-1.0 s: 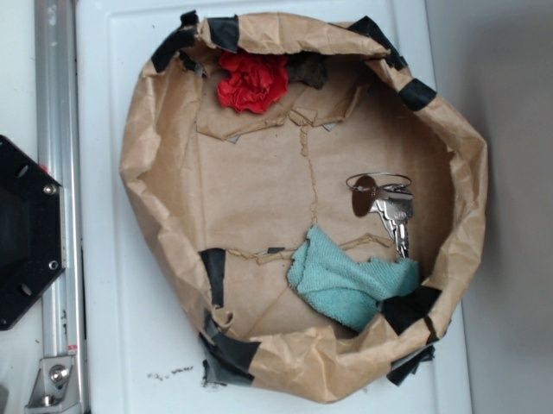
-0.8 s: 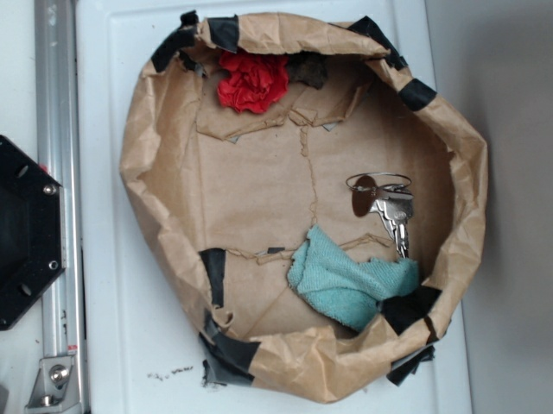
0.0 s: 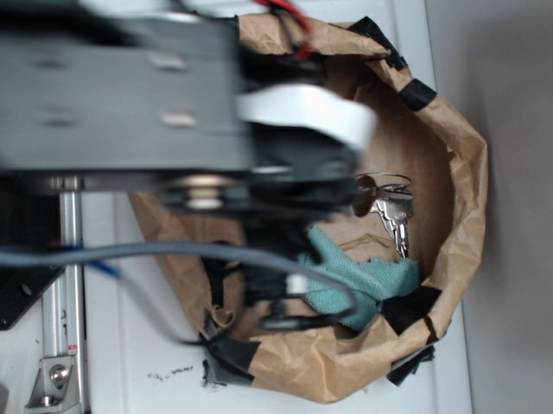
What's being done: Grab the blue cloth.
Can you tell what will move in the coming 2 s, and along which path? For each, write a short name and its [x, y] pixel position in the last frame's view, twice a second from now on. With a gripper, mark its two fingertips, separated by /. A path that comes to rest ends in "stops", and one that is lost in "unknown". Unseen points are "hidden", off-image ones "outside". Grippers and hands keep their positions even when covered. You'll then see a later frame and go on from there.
robot's right gripper: [267, 161]/[272, 271] [371, 178]/[355, 268] [344, 244]/[311, 323] [361, 267]/[329, 336] [367, 296]/[351, 336]

